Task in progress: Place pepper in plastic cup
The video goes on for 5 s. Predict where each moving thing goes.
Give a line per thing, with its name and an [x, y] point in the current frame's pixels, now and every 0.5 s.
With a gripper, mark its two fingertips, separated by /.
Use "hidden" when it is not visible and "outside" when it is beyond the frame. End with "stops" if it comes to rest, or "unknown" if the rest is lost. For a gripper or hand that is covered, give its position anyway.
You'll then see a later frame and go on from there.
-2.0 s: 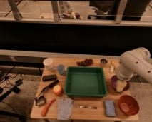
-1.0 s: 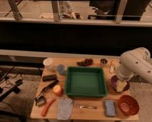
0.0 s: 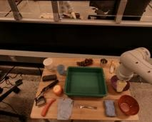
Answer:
robot's right gripper: [119, 90]/[115, 73] [119, 90]/[115, 73] [118, 91]/[113, 73] [110, 92]/[103, 74] [100, 95]/[90, 77] [95, 98]/[83, 81] [94, 99]/[81, 82] [80, 102]/[65, 87] [64, 103]/[48, 91] [62, 103]/[47, 91] [63, 105]/[48, 92]

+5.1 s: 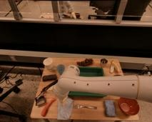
robot's right gripper: [62, 105]/[47, 92] [60, 105]/[46, 92] [58, 103]/[44, 92] [58, 103]/[44, 92] [57, 103]/[43, 92] [57, 104]/[44, 93] [57, 106]/[43, 95] [57, 107]/[43, 96] [57, 107]/[45, 95] stops

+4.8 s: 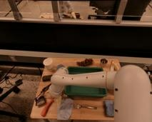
robot's right gripper: [57, 106]/[45, 95] [58, 106]/[46, 95] [58, 106]/[47, 95] [57, 106]/[46, 95] [57, 106]/[46, 95] [57, 107]/[45, 95] [56, 106]/[46, 95] [55, 106]/[47, 97] [55, 106]/[47, 97] [53, 104]/[49, 100] [52, 102]/[50, 101]

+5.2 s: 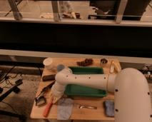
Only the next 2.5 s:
red chili pepper: [48, 108] [48, 105] [48, 100] [48, 95] [51, 89] [55, 83]
robot's right gripper: [52, 102]/[51, 100] [52, 99]/[51, 97] [53, 94]/[51, 92] [54, 88]/[52, 87] [56, 83]/[54, 82] [59, 77]/[57, 75]

